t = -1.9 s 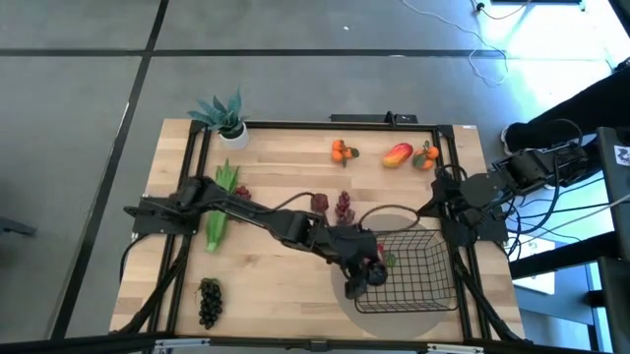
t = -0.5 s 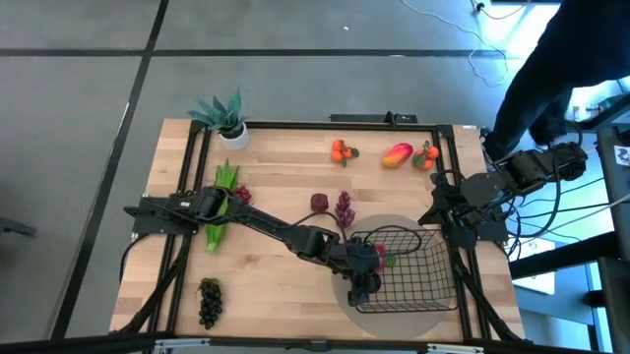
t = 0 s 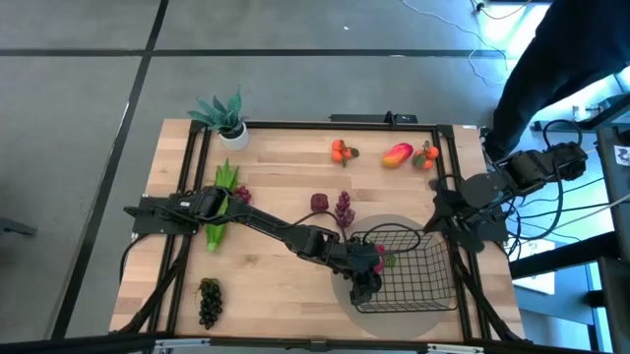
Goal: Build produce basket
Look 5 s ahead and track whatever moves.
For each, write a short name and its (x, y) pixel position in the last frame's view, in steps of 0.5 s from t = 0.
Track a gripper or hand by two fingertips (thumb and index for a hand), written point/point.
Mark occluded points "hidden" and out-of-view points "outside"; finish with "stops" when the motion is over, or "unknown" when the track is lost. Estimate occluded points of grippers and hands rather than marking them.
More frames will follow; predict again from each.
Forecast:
dark round fruit: (372, 282) (372, 282) (373, 288) (381, 289) (400, 283) (404, 282) (404, 282) (404, 282) (403, 283) (398, 297) (397, 305)
black wire basket: (403, 270) (403, 270) (403, 270) (403, 270) (403, 270) (403, 270) (403, 270) (403, 270) (403, 272) (400, 280) (399, 285)
human hand: outside (500, 30)/(509, 37) (471, 15)/(479, 21) (471, 10)/(479, 16) (517, 20)/(523, 26) (523, 71)/(530, 77) outside outside outside outside outside
robot's left gripper: (375, 272)/(378, 288) (375, 272)/(378, 288) (374, 271)/(377, 288) (375, 266)/(378, 286) (386, 258)/(385, 281) (369, 237)/(371, 260) (347, 201)/(356, 221) (315, 179)/(325, 198) (301, 174)/(309, 195) stops
robot's right gripper: (424, 233)/(424, 233) (424, 235)/(424, 235) (424, 235)/(424, 235) (424, 235)/(424, 235) (424, 235)/(424, 235) (422, 236)/(422, 236) (419, 230)/(419, 230) (425, 243)/(425, 243) (420, 268)/(420, 268) (418, 273)/(418, 273) (421, 284)/(421, 284)

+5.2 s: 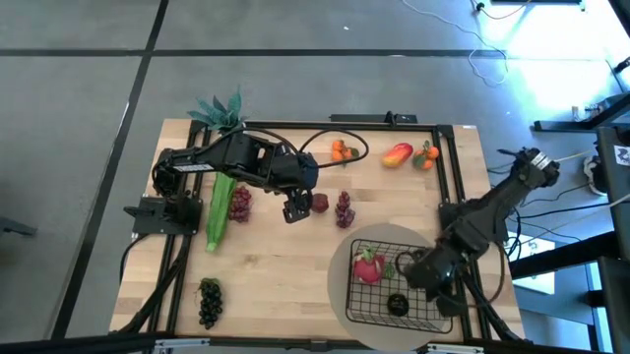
dark round fruit: (398, 305) (398, 305) (396, 303) (386, 295) (382, 290) stops
robot's left gripper: (301, 175)/(308, 197) (303, 174)/(307, 197) (303, 174)/(307, 197) (303, 173)/(307, 197) (303, 172)/(307, 195) (295, 173)/(302, 195) (295, 173)/(302, 194) (313, 188)/(315, 207) (314, 181)/(316, 199) (317, 189)/(318, 207) (320, 191)/(322, 207)
robot's right gripper: (428, 302)/(428, 302) (419, 310)/(419, 310) (406, 306)/(406, 306) (393, 298)/(393, 298) (391, 297)/(391, 297) (385, 261)/(385, 261) (389, 226)/(389, 226) (397, 202)/(397, 202) (396, 187)/(396, 187) (396, 180)/(396, 180) (396, 180)/(396, 180)

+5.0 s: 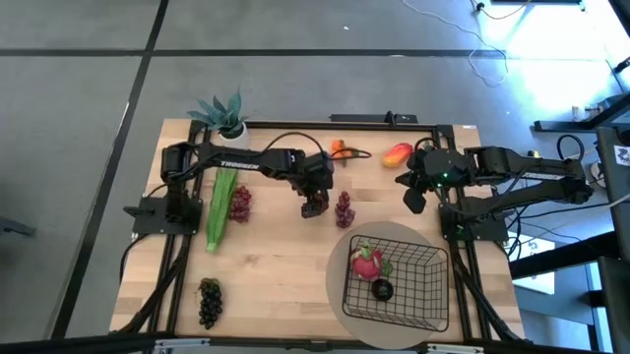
dark red fruit: (319, 203) (319, 203) (321, 204) (331, 210) (341, 216) (351, 236) (359, 275) (364, 287) stops
robot's left gripper: (320, 191)/(322, 207) (320, 194)/(322, 210) (323, 198)/(324, 212) (322, 195)/(323, 206) (340, 192)/(342, 205) (355, 235)/(358, 250) (364, 272)/(364, 287) (365, 280)/(365, 294) stops
robot's right gripper: (396, 180)/(396, 180) (396, 180)/(396, 180) (396, 180)/(396, 180) (396, 180)/(396, 180) (396, 185)/(396, 185) (397, 186)/(397, 186) (397, 185)/(397, 185) (397, 185)/(397, 185) (396, 185)/(396, 185) (396, 185)/(396, 185) (396, 198)/(396, 198)

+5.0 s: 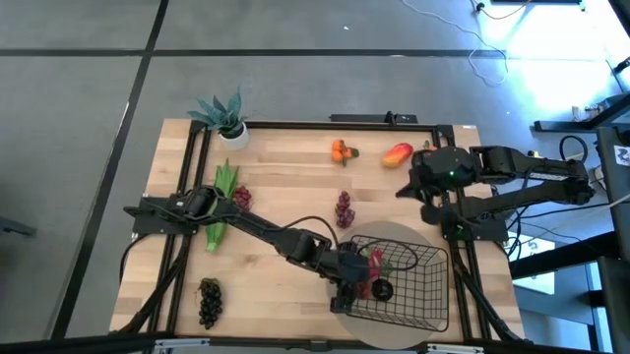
dark red fruit: (359, 287) (357, 284) (358, 283) (359, 284) (360, 284) (363, 293) (366, 299) stops
robot's left gripper: (364, 279)/(363, 295) (361, 277)/(359, 293) (362, 270)/(362, 286) (363, 273)/(363, 289) (364, 274)/(363, 292) (364, 272)/(363, 291) (364, 261)/(362, 282) (350, 258)/(352, 280) (339, 260)/(341, 281) (332, 251)/(335, 272) (331, 245)/(332, 267)
robot's right gripper: (396, 198)/(396, 198) (409, 229)/(409, 229) (409, 230)/(409, 229) (409, 230)/(409, 229) (409, 230)/(409, 229) (409, 229)/(409, 229) (409, 229)/(409, 229) (421, 245)/(421, 245) (446, 288)/(446, 288) (465, 343)/(465, 343) outside

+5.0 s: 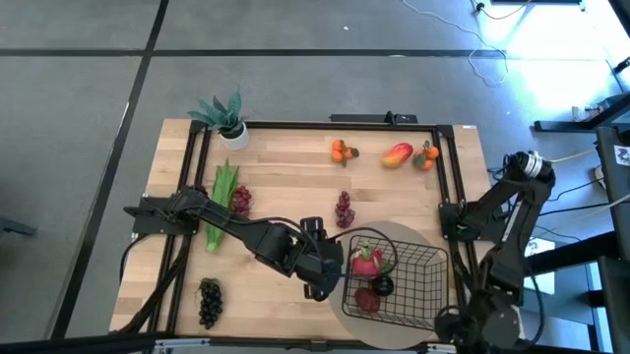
robot's left gripper: (331, 245)/(332, 267) (331, 246)/(332, 267) (331, 248)/(331, 270) (330, 248)/(331, 270) (313, 231)/(319, 252) (297, 203)/(307, 222) (301, 183)/(311, 199) (319, 168)/(331, 180) (333, 182)/(344, 191) (335, 183)/(347, 191) (340, 189)/(350, 196)
robot's right gripper: outside outside (430, 340)/(430, 340) (432, 333)/(432, 333) (431, 318)/(431, 318) (423, 266)/(423, 266) (423, 217)/(423, 216) (431, 190)/(431, 190) (428, 181)/(428, 181) (428, 174)/(428, 174) (428, 172)/(428, 172)

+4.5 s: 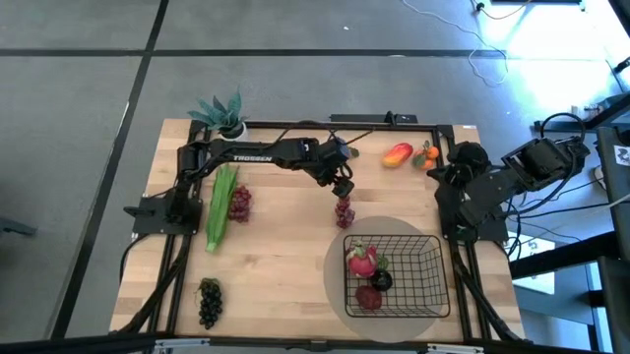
robot's left gripper: (335, 183)/(347, 191) (340, 189)/(350, 196) (342, 193)/(352, 200) (343, 190)/(351, 196) (344, 194)/(348, 197) (346, 198)/(346, 198) (347, 195)/(347, 195) (350, 189)/(350, 189) (356, 176)/(356, 176) (364, 178)/(364, 178) (376, 203)/(376, 203)

